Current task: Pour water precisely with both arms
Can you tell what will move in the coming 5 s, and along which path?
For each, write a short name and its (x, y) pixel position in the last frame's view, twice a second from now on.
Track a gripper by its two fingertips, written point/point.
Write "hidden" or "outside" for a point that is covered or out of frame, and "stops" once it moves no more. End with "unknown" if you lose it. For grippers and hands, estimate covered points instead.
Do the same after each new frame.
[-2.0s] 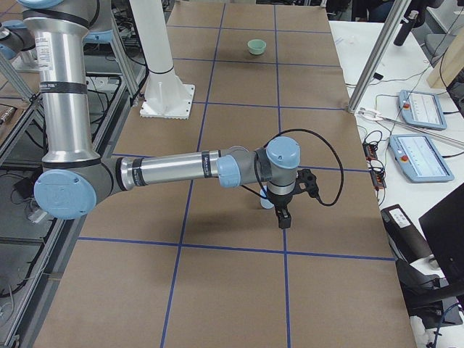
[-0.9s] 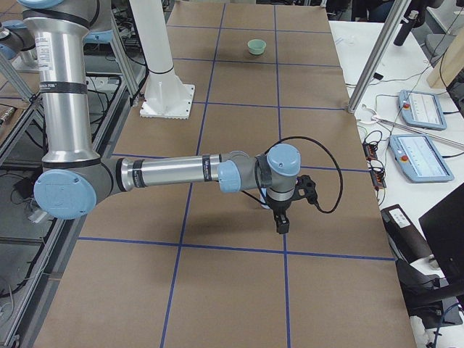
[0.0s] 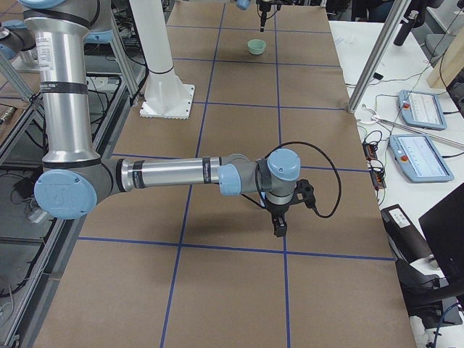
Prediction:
light green bowl: (257, 46) (258, 48) (259, 49) (262, 54) (266, 63) (261, 78) (256, 93) (253, 100) stops
robot's left gripper: (264, 28)/(263, 33) (262, 37)/(261, 42) (261, 45)/(261, 48) (262, 49)/(262, 49) (266, 62)/(266, 62) (258, 86)/(258, 86) (254, 94)/(254, 94) (252, 95)/(253, 98) (257, 86)/(260, 92) (262, 69)/(266, 74) (265, 57)/(266, 63)
robot's right gripper: (271, 210)/(277, 233) (270, 209)/(277, 232) (269, 208)/(276, 230) (269, 206)/(276, 228) (269, 205)/(277, 227) (269, 205)/(277, 227) (269, 204)/(277, 226) (269, 204)/(277, 226) (271, 202)/(280, 223) (266, 205)/(276, 226) (249, 200)/(259, 221)

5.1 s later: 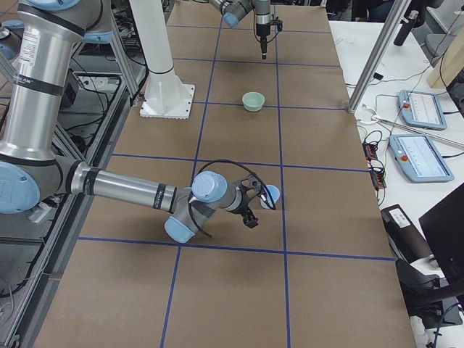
light blue cup: (270, 197) (270, 197) (270, 197) (270, 197) (270, 197) (270, 197) (270, 197) (270, 197) (270, 196) (278, 182) (281, 153)
robot's right gripper: (245, 199)/(256, 220) (244, 202)/(255, 222) (255, 190)/(266, 209) (255, 186)/(266, 203) (256, 188)/(268, 205) (256, 189)/(268, 206) (262, 190)/(273, 206) (265, 190)/(276, 206) (267, 190)/(276, 204) (274, 178)/(282, 189) (285, 149)/(294, 159)

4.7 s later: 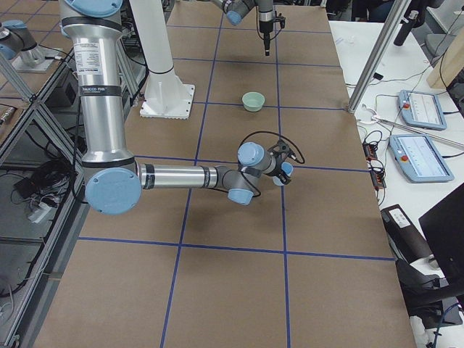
light blue cup: (283, 173) (280, 139) (273, 120) (264, 109) (255, 99) stops
robot's left gripper: (269, 51)/(269, 57) (273, 50)/(272, 57) (278, 44)/(275, 52) (279, 38)/(276, 46) stops
robot's right gripper: (279, 169)/(288, 179) (283, 133)/(291, 142) (266, 109)/(274, 114) (256, 102)/(263, 104) (255, 99)/(262, 99) (253, 100)/(262, 97) (252, 101)/(261, 97) (248, 102)/(257, 97) (247, 104)/(256, 97) (248, 103)/(256, 96) (249, 98)/(257, 92)

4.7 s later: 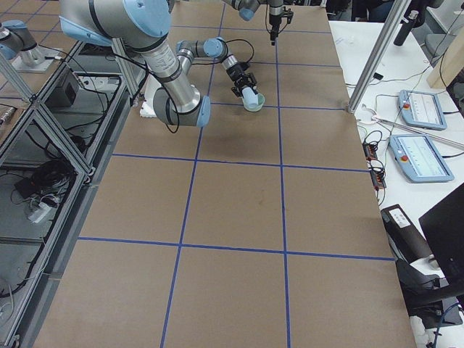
light blue cup: (249, 96) (253, 101) (257, 105) (261, 117) (264, 145) (265, 171) (262, 185) (260, 193) (259, 197) stops
robot's left gripper: (278, 38)/(275, 46) (278, 38)/(275, 46) (278, 38)/(275, 46) (278, 38)/(275, 46) (278, 38)/(276, 46) (278, 38)/(276, 46) (278, 38)/(276, 45) (278, 38)/(276, 45) (278, 38)/(276, 45) (278, 43)/(277, 50) (271, 59)/(271, 66)
robot's right gripper: (248, 102)/(257, 96) (250, 96)/(258, 90) (252, 97)/(259, 98) (262, 113)/(268, 118) (267, 140)/(272, 149) (264, 166)/(267, 178) (263, 185)/(265, 198) (263, 191)/(264, 204) (261, 188)/(264, 206) (265, 186)/(267, 205) (276, 180)/(278, 200)

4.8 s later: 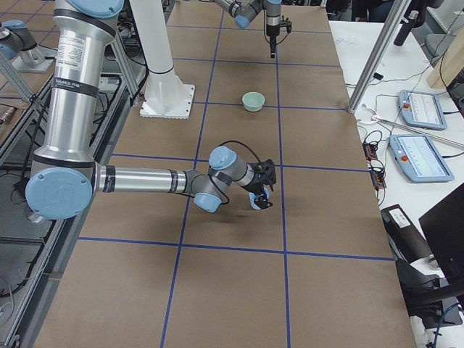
light green bowl: (253, 102) (253, 102) (253, 102) (253, 101) (257, 92) (259, 73) (259, 49) (256, 42) stops
robot's left gripper: (273, 53)/(274, 60) (265, 74)/(267, 82) (258, 88)/(259, 96) (254, 94)/(255, 99) (257, 93)/(257, 93) (263, 66)/(263, 67) (263, 44)/(263, 44) (259, 37)/(259, 38) (257, 37)/(257, 37) (259, 33)/(258, 38) (267, 22)/(264, 28)
robot's right gripper: (270, 184)/(272, 204) (282, 177)/(287, 197) (283, 176)/(290, 197) (285, 169)/(292, 190) (285, 168)/(293, 189) (285, 169)/(293, 190) (287, 166)/(294, 187) stops

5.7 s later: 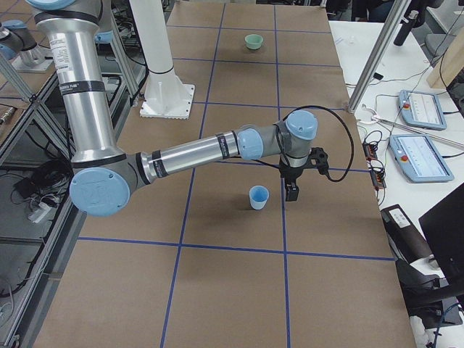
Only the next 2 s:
robot's right gripper: (283, 178)/(288, 200) (282, 181)/(287, 203) (281, 185)/(284, 207) stops

